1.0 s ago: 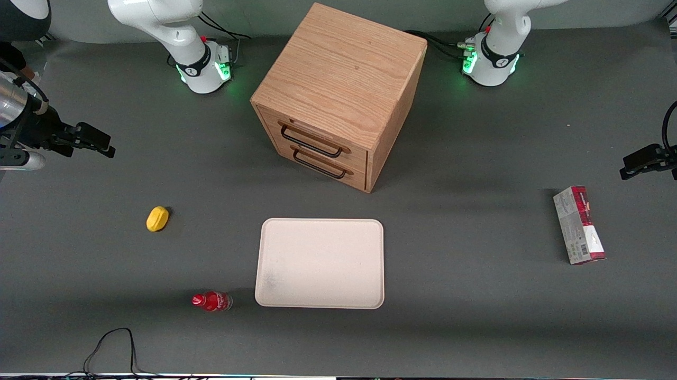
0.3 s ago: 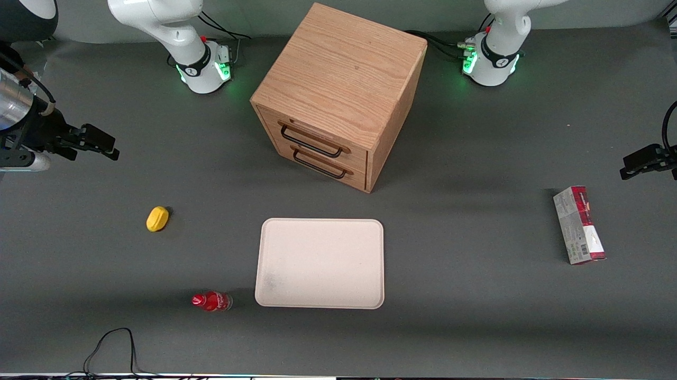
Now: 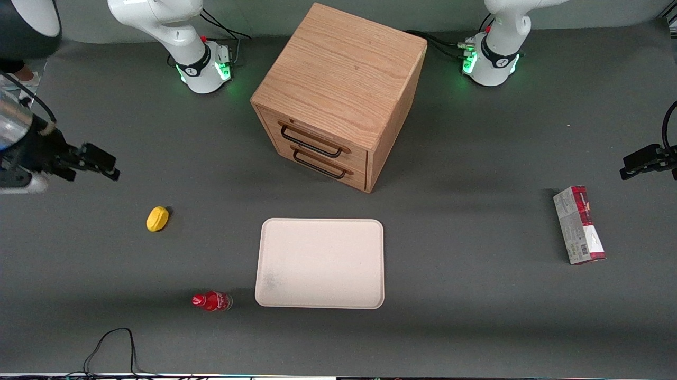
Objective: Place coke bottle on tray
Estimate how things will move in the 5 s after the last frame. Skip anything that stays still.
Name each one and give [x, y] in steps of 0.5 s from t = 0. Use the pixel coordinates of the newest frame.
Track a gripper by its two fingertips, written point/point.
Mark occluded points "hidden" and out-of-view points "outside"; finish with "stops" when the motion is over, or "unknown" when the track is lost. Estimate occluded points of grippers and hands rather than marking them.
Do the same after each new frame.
red coke bottle: [213, 302] [213, 302] [213, 302] [213, 302] [213, 302] [213, 302] [204, 298] [190, 279] [218, 268] [255, 272] [270, 276]
gripper: [77, 178]/[117, 177] [134, 254]/[172, 251] [162, 286]/[197, 282] [182, 299]/[215, 294] [187, 304]/[219, 299] [199, 303]/[213, 300] [195, 300]/[209, 298] [154, 275]/[170, 275] [211, 257]/[227, 259] [251, 271]/[264, 271] [253, 274]/[268, 273]

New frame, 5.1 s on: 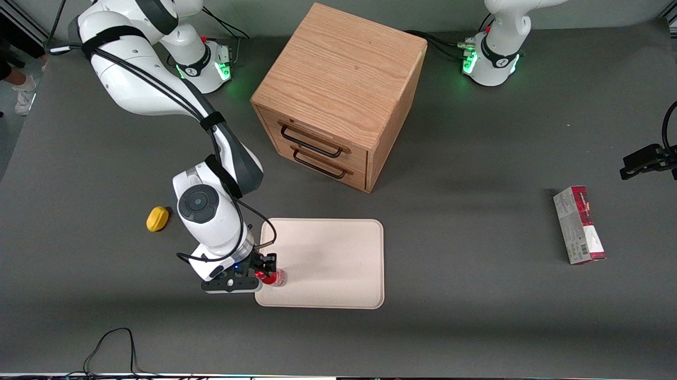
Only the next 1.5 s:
gripper: [249, 275]/[269, 274] [238, 279]/[271, 278] [206, 260]/[244, 261] [128, 210]/[168, 211]

